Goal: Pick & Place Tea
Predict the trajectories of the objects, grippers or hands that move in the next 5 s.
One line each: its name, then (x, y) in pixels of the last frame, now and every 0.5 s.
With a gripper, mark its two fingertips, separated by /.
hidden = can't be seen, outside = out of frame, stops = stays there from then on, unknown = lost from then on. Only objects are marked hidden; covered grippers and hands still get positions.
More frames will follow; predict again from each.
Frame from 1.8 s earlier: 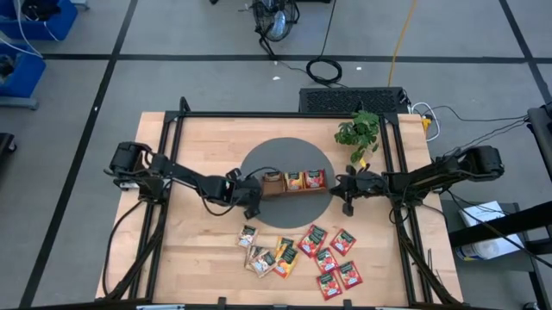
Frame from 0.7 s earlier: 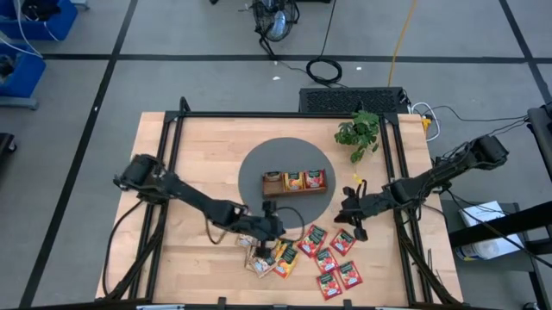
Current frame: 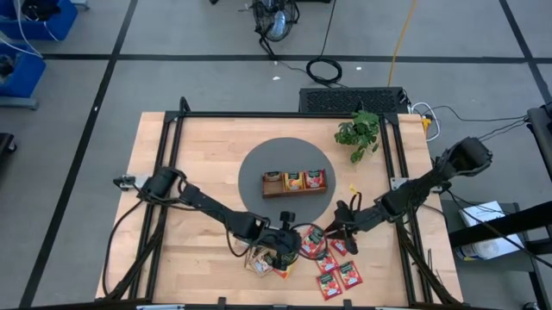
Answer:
red tea packet: (310, 245) (310, 245) (310, 245) (310, 245) (312, 243) (315, 241) (316, 240) (316, 234) (316, 214) (314, 185) (313, 180)
robot's left gripper: (302, 242)/(302, 243) (303, 245)/(303, 246) (305, 247)/(305, 247) (303, 253)/(303, 254) (306, 250)/(306, 250) (309, 248)/(309, 248) (309, 246)/(309, 247) (303, 246)/(303, 247) (288, 251)/(288, 252) stops
robot's right gripper: (325, 237)/(324, 233) (321, 243)/(321, 237) (321, 243)/(322, 237) (320, 244)/(321, 238) (322, 245)/(322, 239) (321, 244)/(322, 238) (320, 238)/(320, 238) (318, 236)/(318, 236) (320, 204)/(320, 204) (319, 175)/(319, 175) (315, 177)/(315, 177)

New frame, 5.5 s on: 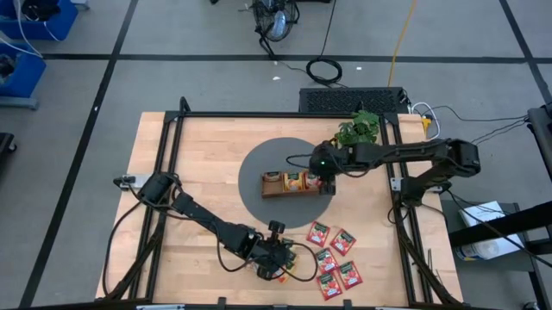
yellow tea packet: (287, 257) (287, 257) (287, 257) (291, 257) (293, 254) (295, 251) (297, 248) (297, 245) (297, 224) (297, 196) (295, 185)
yellow tea packet: (285, 249) (285, 249) (285, 249) (285, 249) (285, 247) hidden hidden hidden hidden (282, 240) (281, 239)
yellow tea packet: (284, 270) (284, 270) (284, 270) hidden (288, 263) (291, 261) (293, 258) (295, 256) (296, 255) (294, 256) (291, 258)
robot's left gripper: (287, 250)/(287, 251) (280, 276)/(280, 276) (281, 274)/(281, 275) (286, 262)/(286, 262) (288, 259)/(288, 259) (288, 258)/(287, 258) (290, 256)/(289, 257) (290, 255)/(289, 258) (291, 255)/(290, 258) (290, 258)/(289, 261) (288, 263)/(287, 266)
robot's right gripper: (315, 173)/(316, 167) (309, 211)/(308, 202) (299, 252)/(296, 244) (298, 254)/(296, 246) (300, 246)/(299, 239) (303, 246)/(302, 239) (303, 250)/(302, 247) (302, 246)/(302, 246) (303, 222)/(303, 222) (300, 189)/(300, 189) (302, 178)/(302, 178)

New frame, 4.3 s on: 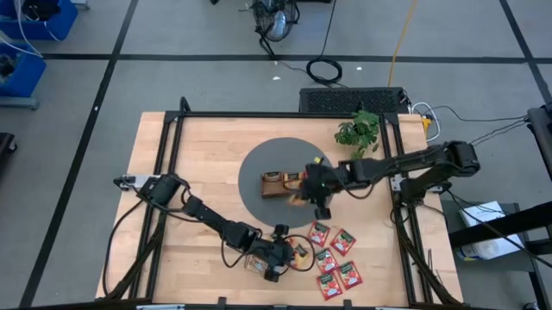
yellow tea packet: (298, 200) (296, 190) (294, 183) stops
beige tea packet: (262, 263) hidden hidden (268, 263) (268, 263) (268, 263) (268, 263) (268, 263) (271, 262) (274, 261) (277, 260)
robot's left gripper: (291, 257)/(290, 260) (292, 261)/(291, 265) (277, 265)/(276, 269) (273, 262)/(272, 265) (270, 260)/(270, 264) (270, 260)/(269, 264) (273, 276)/(273, 280) (269, 278)/(269, 282) (270, 277)/(269, 281) (272, 268)/(271, 271) (271, 266)/(271, 270)
robot's right gripper: (301, 199)/(301, 199) (301, 181)/(301, 181) (301, 174)/(301, 174) (297, 175)/(297, 175) (295, 181)/(295, 181) (294, 175)/(293, 170) (294, 190)/(292, 183) (286, 244)/(283, 238) (280, 253)/(278, 247) (285, 256)/(283, 251) (287, 255)/(285, 250)

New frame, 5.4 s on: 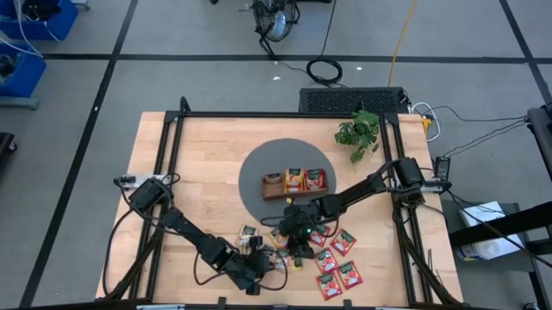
beige tea packet: (279, 257) (280, 257) (280, 256) (277, 232) (274, 208) (271, 184) stops
robot's left gripper: (271, 265)/(271, 268) (272, 263)/(272, 267) (270, 270)/(269, 274) (268, 270)/(268, 273) (267, 267)/(266, 271) (266, 267)/(266, 270) (266, 267)/(266, 270) (266, 266)/(266, 269) (275, 258)/(274, 261) (304, 239)/(304, 243) (315, 244)/(315, 247)
robot's right gripper: (288, 257)/(287, 253) (288, 257)/(288, 257) (285, 252)/(285, 252) (281, 197)/(281, 197) (278, 181)/(278, 181) (280, 181)/(280, 181) (277, 182)/(277, 178) (284, 170)/(284, 163) (324, 205)/(324, 199) (326, 222)/(326, 217) (326, 227)/(326, 222)

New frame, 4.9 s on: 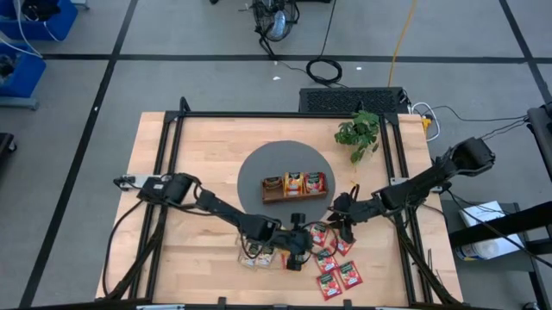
red tea packet: (318, 234) (318, 234) (317, 232) (316, 227) (314, 203) (313, 183) stops
robot's left gripper: (315, 243)/(314, 246) (313, 241)/(313, 242) (314, 239)/(313, 240) (307, 245)/(307, 248) (291, 252)/(291, 254) (289, 253)/(289, 254) (287, 252)/(287, 252) (285, 249)/(285, 251) (277, 246)/(277, 248) (277, 241)/(277, 243) (269, 240)/(269, 242)
robot's right gripper: (326, 226)/(326, 221) (325, 229)/(326, 225) (323, 230)/(324, 226) (320, 227)/(320, 227) (318, 198)/(318, 198) (319, 180)/(319, 180) (314, 183)/(314, 183) (314, 184)/(314, 179) (307, 200)/(307, 195) (290, 226)/(289, 222) (283, 233)/(282, 231)

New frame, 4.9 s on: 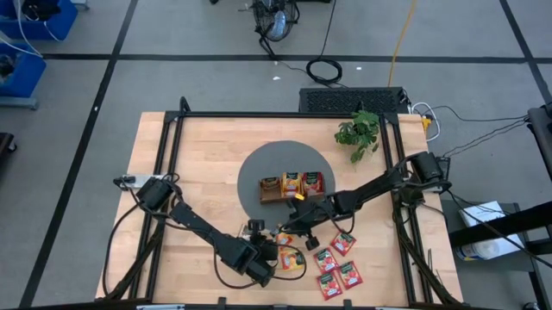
robot's left gripper: (269, 240)/(269, 242) (273, 241)/(273, 243) (274, 241)/(274, 243) (276, 236)/(276, 238) (280, 233)/(280, 235) (285, 230)/(285, 232) (287, 227)/(287, 229) (284, 248)/(284, 250) (284, 249)/(284, 251) (281, 245)/(281, 247) (280, 245)/(280, 247)
robot's right gripper: (284, 232)/(283, 230) (282, 242)/(282, 242) (281, 235)/(281, 235) (285, 245)/(285, 245) (286, 245)/(286, 245) (286, 248)/(286, 248) (285, 235)/(285, 235) (285, 242)/(285, 242) (290, 234)/(289, 231) (292, 233)/(292, 228) (295, 233)/(295, 228)

